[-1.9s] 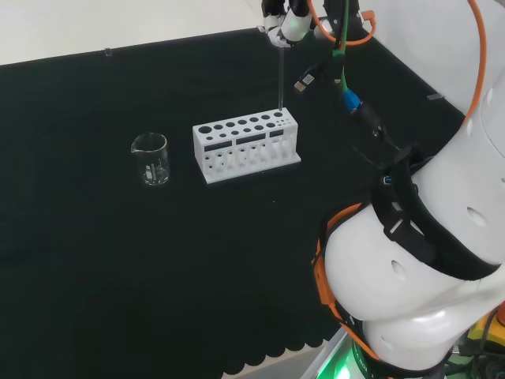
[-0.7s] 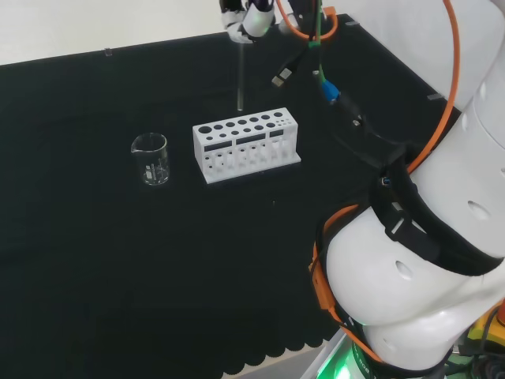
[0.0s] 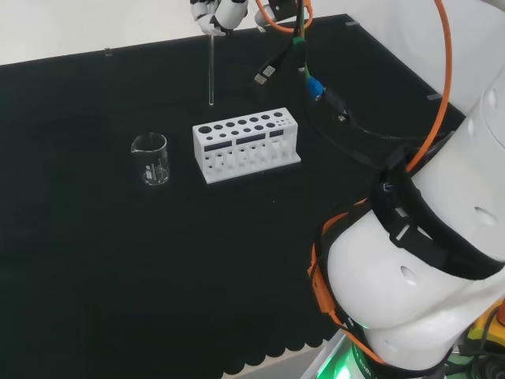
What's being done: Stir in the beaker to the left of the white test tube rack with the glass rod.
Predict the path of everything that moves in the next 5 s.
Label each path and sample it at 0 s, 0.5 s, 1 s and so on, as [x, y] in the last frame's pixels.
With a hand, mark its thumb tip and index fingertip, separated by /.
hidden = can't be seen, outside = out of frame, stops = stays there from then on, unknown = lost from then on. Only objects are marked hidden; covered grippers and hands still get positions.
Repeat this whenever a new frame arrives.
glass rod: [211, 48] [197, 47] [179, 49] [164, 57] [153, 69] [147, 76] [143, 83] [142, 90] [143, 99] [144, 107] [147, 108]
five-fingered robot hand: [208, 24]/[217, 29] [194, 22]/[203, 28] [175, 23]/[184, 29] [159, 31]/[168, 37] [148, 44]/[157, 49] [141, 52]/[150, 57] [136, 58]/[145, 63] [135, 65]/[144, 71] [137, 74]/[146, 79] [139, 83]/[148, 88] [141, 84]/[150, 89]

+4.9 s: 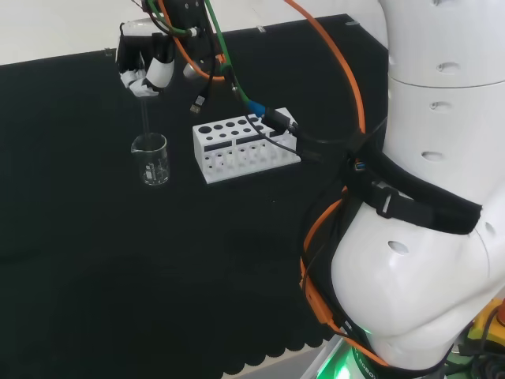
glass rod: [144, 110] [155, 102] [163, 115] [153, 110] [144, 104] [156, 104] [159, 107] [153, 106] [145, 103] [158, 103] [152, 112]
five-fingered robot hand: [139, 86]/[148, 91] [150, 77]/[159, 82] [159, 92]/[168, 97] [149, 86]/[158, 90] [139, 79]/[147, 83] [153, 79]/[162, 84] [155, 83]/[164, 88] [148, 82]/[157, 86] [140, 79]/[148, 84] [155, 78]/[163, 83] [148, 88]/[156, 93]

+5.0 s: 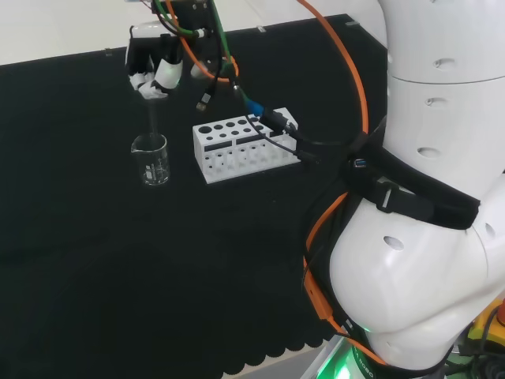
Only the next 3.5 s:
glass rod: [152, 112] [140, 112] [153, 106] [163, 111] [154, 115] [152, 112] [153, 109] [154, 107]
five-fingered robot hand: [148, 88]/[156, 93] [135, 88]/[144, 92] [148, 82]/[157, 86] [160, 87]/[169, 92] [149, 92]/[157, 96] [146, 89]/[155, 94] [147, 85]/[156, 89] [148, 82]/[156, 87]

